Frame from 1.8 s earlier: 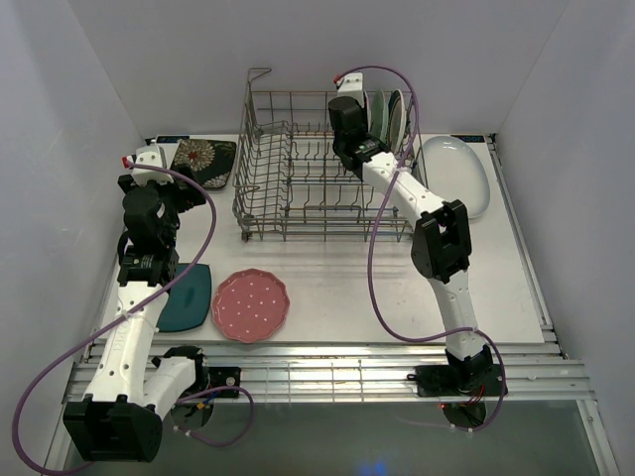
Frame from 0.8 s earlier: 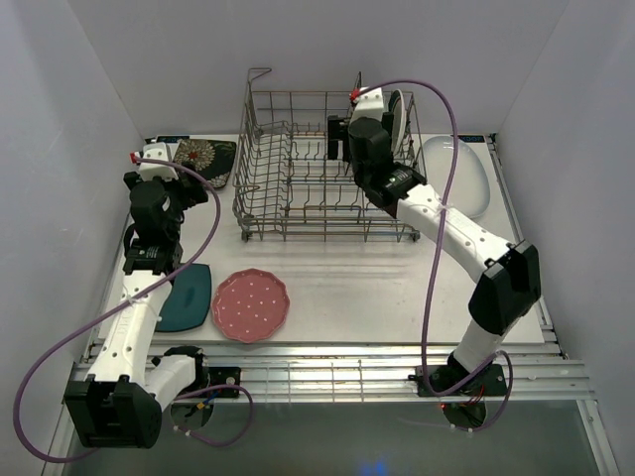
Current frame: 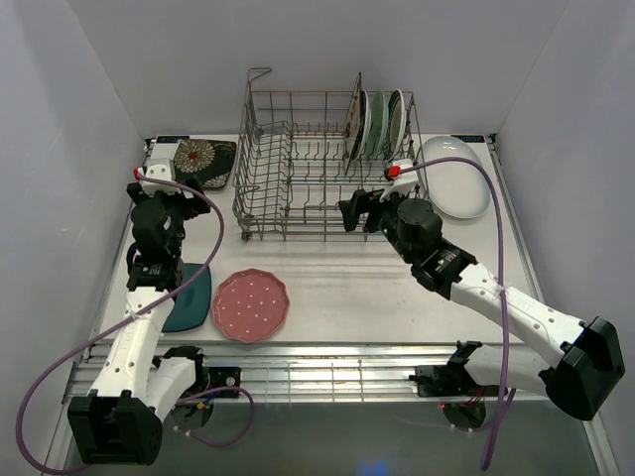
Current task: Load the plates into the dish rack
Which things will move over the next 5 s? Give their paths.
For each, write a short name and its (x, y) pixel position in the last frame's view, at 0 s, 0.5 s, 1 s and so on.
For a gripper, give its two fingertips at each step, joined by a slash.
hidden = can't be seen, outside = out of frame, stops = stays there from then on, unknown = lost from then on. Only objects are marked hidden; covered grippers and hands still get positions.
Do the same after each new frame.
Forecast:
pink polka-dot plate: (250, 305) (250, 305) (250, 305) (250, 305) (250, 305) (250, 305) (250, 305) (250, 305) (249, 307) (252, 312) (262, 311)
robot's right gripper: (340, 202)/(371, 194) (318, 219)/(348, 210) (295, 253)/(323, 240) (279, 279)/(306, 267) (273, 294)/(294, 286) (269, 292)/(288, 285) (270, 292)/(284, 288) (272, 295)/(285, 291) (272, 296)/(281, 293) (280, 294)/(281, 293) (292, 290)/(293, 289)

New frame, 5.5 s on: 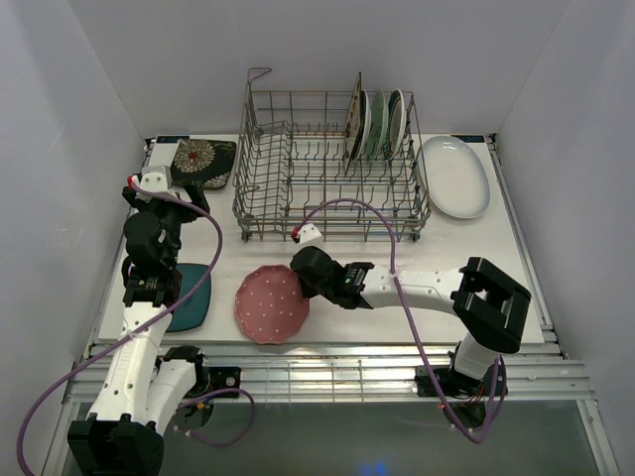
pink polka-dot plate: (272, 304) (282, 295) (285, 284) (282, 258) (287, 215) (299, 164) (312, 125) (331, 105) (344, 105) (344, 109) (346, 99)
robot's left gripper: (161, 184)/(199, 181) (160, 183)/(198, 181) (160, 183)/(198, 181) (159, 183)/(197, 180) (159, 183)/(197, 180) (159, 183)/(197, 180) (159, 183)/(197, 180) (159, 183)/(197, 180) (161, 184)/(199, 181) (166, 185)/(203, 183) (179, 187)/(214, 185)
robot's right gripper: (300, 280)/(301, 280) (306, 269)/(307, 268) (311, 259)/(312, 258) (309, 235)/(310, 235) (313, 183)/(314, 182) (325, 146)/(327, 146) (330, 114)/(331, 114) (350, 92)/(352, 92) (362, 91)/(363, 91) (356, 99)/(357, 99) (358, 91)/(359, 91)

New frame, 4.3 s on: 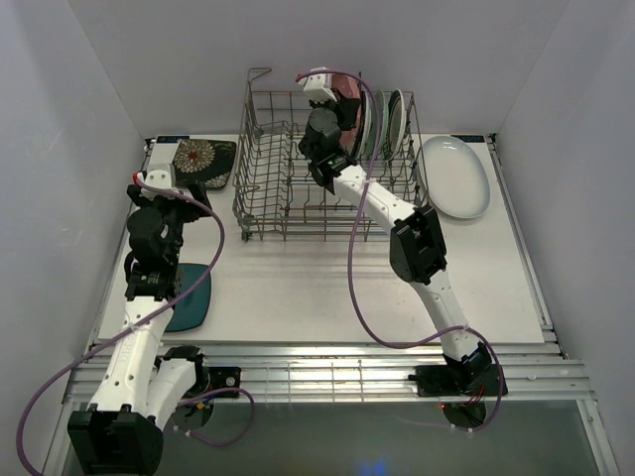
pink polka-dot plate: (343, 112) (345, 102) (347, 100) (343, 106) (337, 96) (331, 104) (332, 107) (337, 110) (345, 105) stops
robot's left gripper: (164, 184)/(202, 182) (175, 188)/(210, 186) (182, 175)/(217, 175) (213, 159)/(244, 180) (254, 173)/(277, 204) (290, 168)/(310, 200) (297, 152)/(320, 181) (302, 151)/(326, 181) (309, 160)/(329, 189) (316, 154)/(336, 183) (321, 147)/(336, 169)
robot's right gripper: (357, 99)/(358, 98) (356, 93)/(357, 93) (363, 91)/(364, 91) (361, 94)/(362, 93) (356, 85)/(357, 85) (344, 97)/(345, 97) (347, 99)/(348, 99) (352, 102)/(353, 102) (362, 97)/(363, 97) stops

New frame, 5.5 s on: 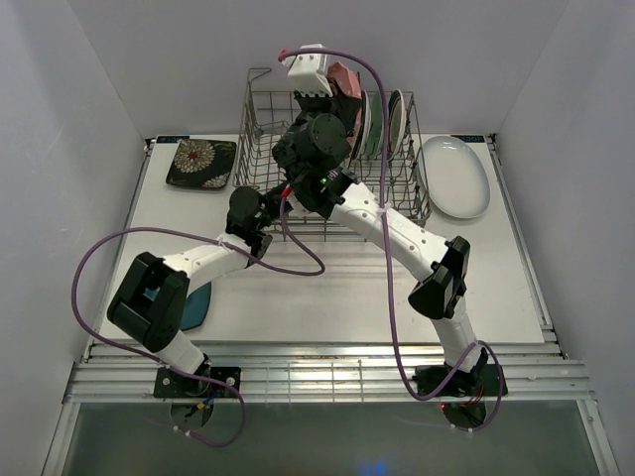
pink polka-dot plate: (341, 104) (343, 105) (342, 106) (340, 108) (335, 112) (299, 135) (302, 115) (311, 99) (320, 93) stops
robot's left gripper: (336, 154)/(346, 171) (341, 153)/(343, 157) (338, 155)/(341, 159) (339, 157)/(342, 161) (335, 164)/(337, 168) (317, 156)/(320, 159) (312, 126)/(315, 130) (312, 110)/(315, 113) (322, 94)/(324, 97) (325, 85)/(327, 87) (324, 82)/(326, 83)
robot's right gripper: (358, 99)/(359, 99) (360, 100)/(361, 100) (358, 103)/(359, 103) (353, 108)/(354, 107) (341, 127)/(353, 126) (346, 123)/(369, 123) (363, 138)/(395, 138) (364, 181)/(399, 177) (396, 202)/(429, 201) (412, 215)/(444, 216) (416, 223)/(447, 224)

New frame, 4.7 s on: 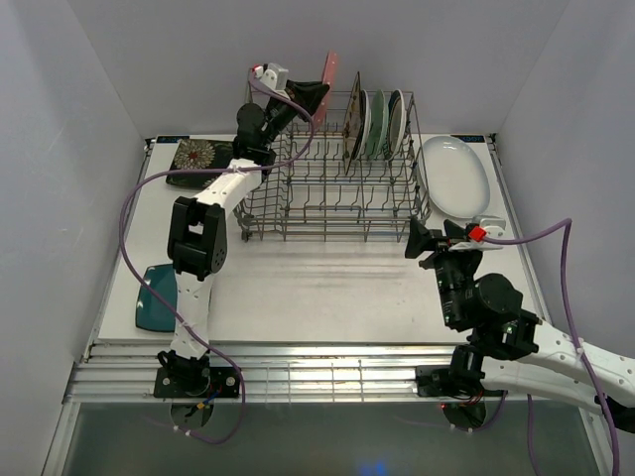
pink polka-dot plate: (324, 90) (321, 92) (326, 98) (331, 106) (336, 113) (336, 112) (337, 110) (342, 114) (344, 118) (338, 122) (333, 125)
robot's left gripper: (325, 83)/(328, 84) (323, 78)/(325, 79) (325, 76)/(327, 76) (328, 78)/(330, 78) (337, 96)/(339, 96) (337, 93)/(338, 93) (336, 90)/(338, 90) (351, 99)/(352, 99) (349, 99)/(351, 99) (334, 89)/(336, 89) (327, 86)/(329, 86)
robot's right gripper: (412, 218)/(443, 219) (416, 225)/(446, 227) (419, 227)/(449, 229) (421, 230)/(450, 232) (421, 232)/(449, 234) (419, 233)/(447, 234) (413, 234)/(442, 234) (412, 233)/(441, 233) (412, 233)/(441, 233) (406, 233)/(435, 232) (405, 233)/(434, 232)

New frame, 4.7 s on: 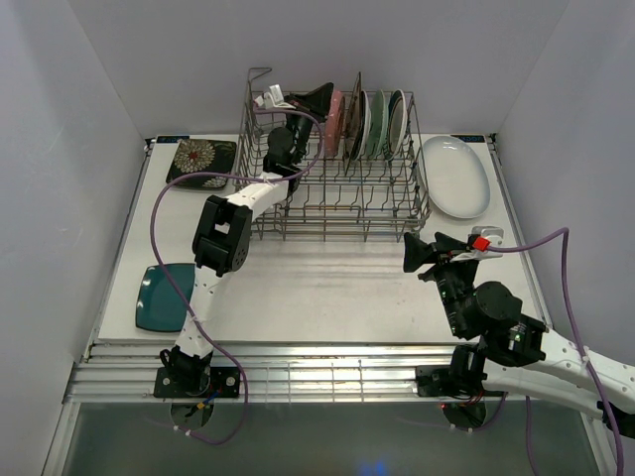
pink polka-dot plate: (334, 124) (331, 125) (328, 127) (325, 133) (321, 139) (320, 139) (320, 139) (323, 135) (324, 132) stops
wire dish rack: (330, 165) (325, 167) (321, 169) (314, 175) (307, 182) (306, 183) (307, 181) (312, 177) (318, 173) (321, 171) (322, 170)
cream patterned square plate: (353, 123) (351, 125) (348, 127) (344, 134) (339, 142) (339, 142) (339, 142) (342, 137) (344, 132) stops
robot's left gripper: (328, 84)/(330, 84) (326, 89)/(329, 89) (321, 93)/(333, 96) (274, 59)/(290, 69) (292, 56)/(309, 69) (289, 63)/(310, 84) (285, 73)/(306, 97) (286, 68)/(308, 93) (300, 89)/(321, 110) (312, 95)/(334, 113) (306, 107)/(329, 123)
robot's right gripper: (405, 233)/(434, 232) (404, 233)/(433, 232) (401, 229)/(432, 228) (397, 233)/(430, 231) (379, 222)/(413, 223) (386, 224)/(412, 228) (386, 221)/(388, 222) (401, 211)/(403, 211) (410, 199)/(412, 199) (410, 177)/(428, 179) (413, 159)/(447, 162)

